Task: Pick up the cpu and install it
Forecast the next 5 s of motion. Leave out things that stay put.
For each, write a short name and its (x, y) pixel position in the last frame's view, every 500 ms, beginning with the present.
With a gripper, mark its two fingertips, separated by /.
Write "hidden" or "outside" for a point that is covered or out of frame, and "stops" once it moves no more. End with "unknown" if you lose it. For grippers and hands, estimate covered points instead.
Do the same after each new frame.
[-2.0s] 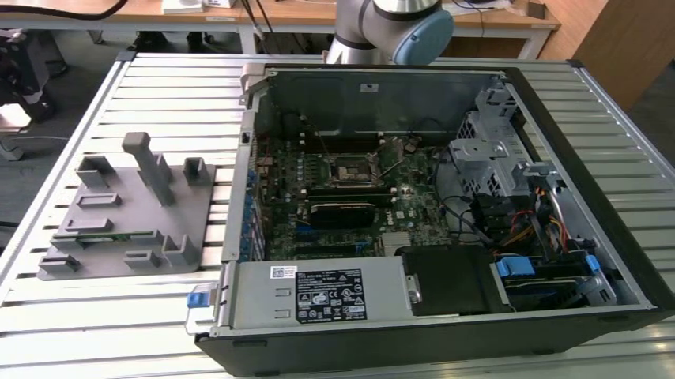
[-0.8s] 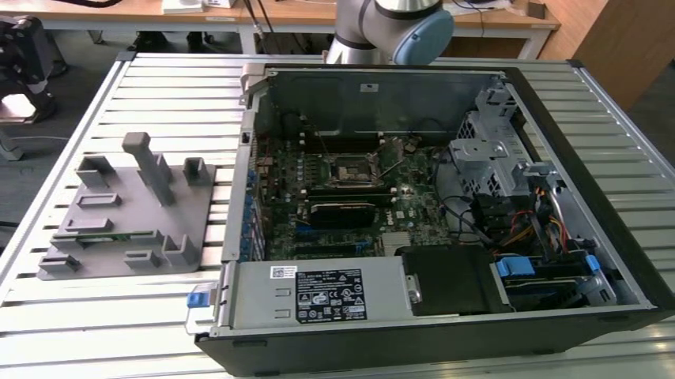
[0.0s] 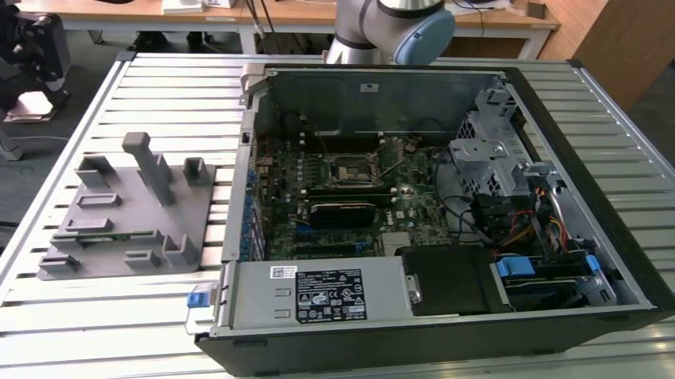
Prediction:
silver square CPU: (31, 106) (43, 106) (56, 105) (69, 104) (80, 103) (92, 102) (107, 102) (117, 101) (130, 100) (143, 100) (155, 100)
gripper: (66, 129)/(25, 131) (79, 128)/(38, 130) (90, 127)/(49, 129) (102, 126)/(61, 128) (114, 125)/(73, 127) (125, 124)/(85, 126) (137, 123)/(97, 125) (149, 122)/(109, 124) (160, 121)/(121, 123) (171, 120)/(132, 122) (182, 119)/(144, 121)

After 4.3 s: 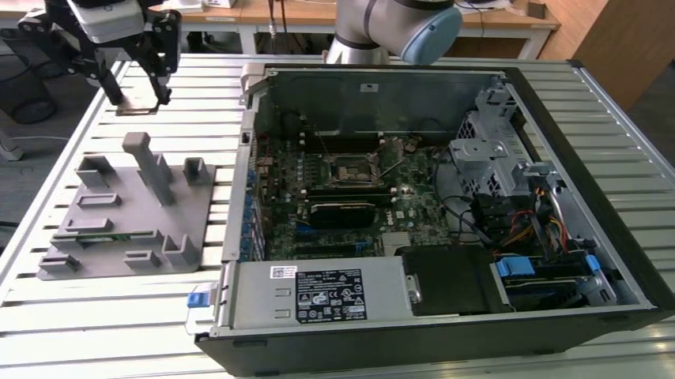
silver square CPU: (138, 100) (150, 100) (162, 99) (175, 99) (187, 99) (201, 99) (222, 99) (240, 99) (258, 99) (273, 99) (286, 99)
gripper: (167, 120)/(128, 122) (178, 119)/(139, 121) (189, 119)/(151, 121) (201, 118)/(163, 120) (213, 117)/(175, 119) (225, 117)/(188, 119) (242, 117)/(205, 118) (259, 116)/(222, 118) (276, 116)/(240, 117) (293, 115)/(257, 117) (306, 115)/(270, 116)

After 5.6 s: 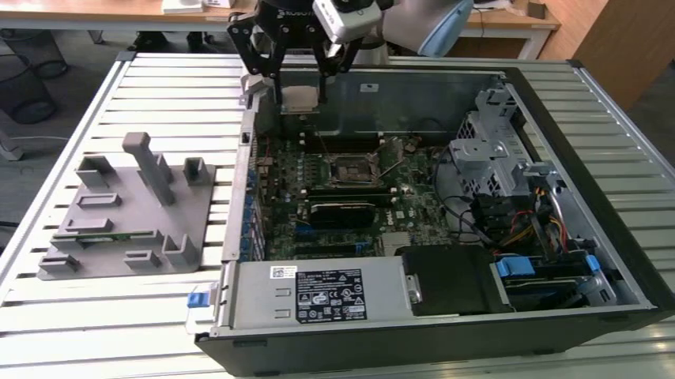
silver square CPU: (299, 99) (311, 99) (322, 100) (333, 100) (343, 100) (352, 100) (359, 101) (364, 102) stops
gripper: (318, 114)/(283, 116) (328, 114)/(292, 116) (340, 114)/(305, 116) (350, 114)/(316, 116) (358, 114)/(324, 116) (367, 114)/(333, 116) (375, 114)/(341, 116) (380, 114)/(346, 116) stops

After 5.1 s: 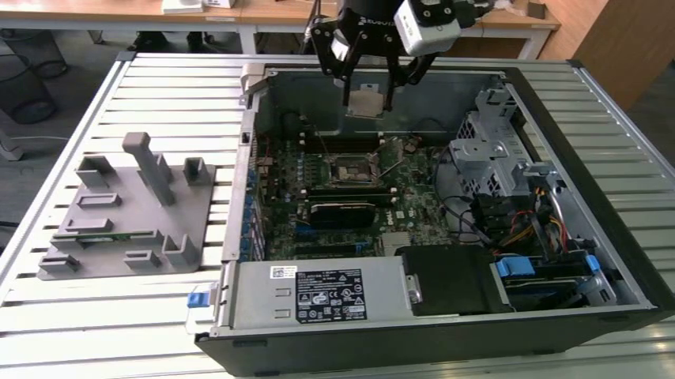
silver square CPU: (365, 104) (365, 106) (365, 107) (364, 108) (364, 108) (363, 109) (362, 111) (362, 112) (361, 114) stops
gripper: (382, 119)/(348, 116) (382, 121)/(348, 116) (382, 123)/(349, 116) (382, 125)/(349, 116) (382, 126)/(350, 116) (381, 128)/(351, 116) (381, 130)/(352, 116) (380, 132)/(353, 117) (379, 135)/(354, 118) (378, 138)/(355, 120) (377, 140)/(356, 121)

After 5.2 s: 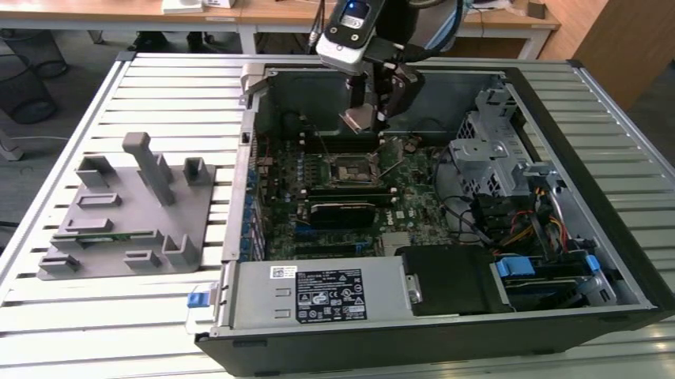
gripper: (376, 142)/(357, 122) (375, 144)/(358, 123) (373, 145)/(359, 124) (371, 138)/(357, 118) (370, 140)/(358, 120) (369, 143)/(359, 122) (367, 145)/(360, 124) (366, 147)/(360, 125) (366, 148)/(360, 127) stops

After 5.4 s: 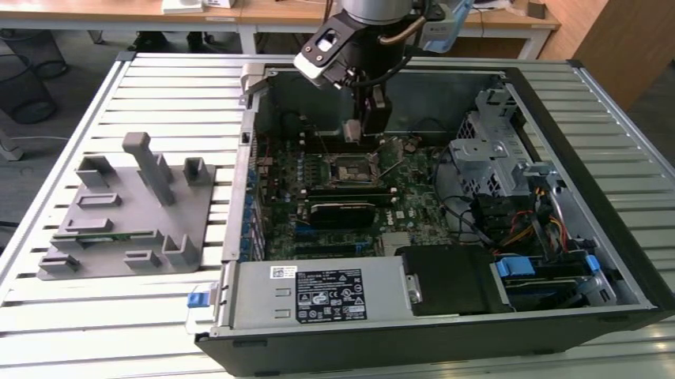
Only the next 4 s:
silver square CPU: (359, 130) (359, 132) (358, 135) (358, 137) (358, 139) (357, 140) stops
gripper: (366, 154)/(360, 133) (366, 156)/(360, 135) (365, 160)/(359, 139) (365, 163)/(359, 142) (364, 163)/(358, 142) (364, 164)/(358, 143) (363, 166)/(358, 146) stops

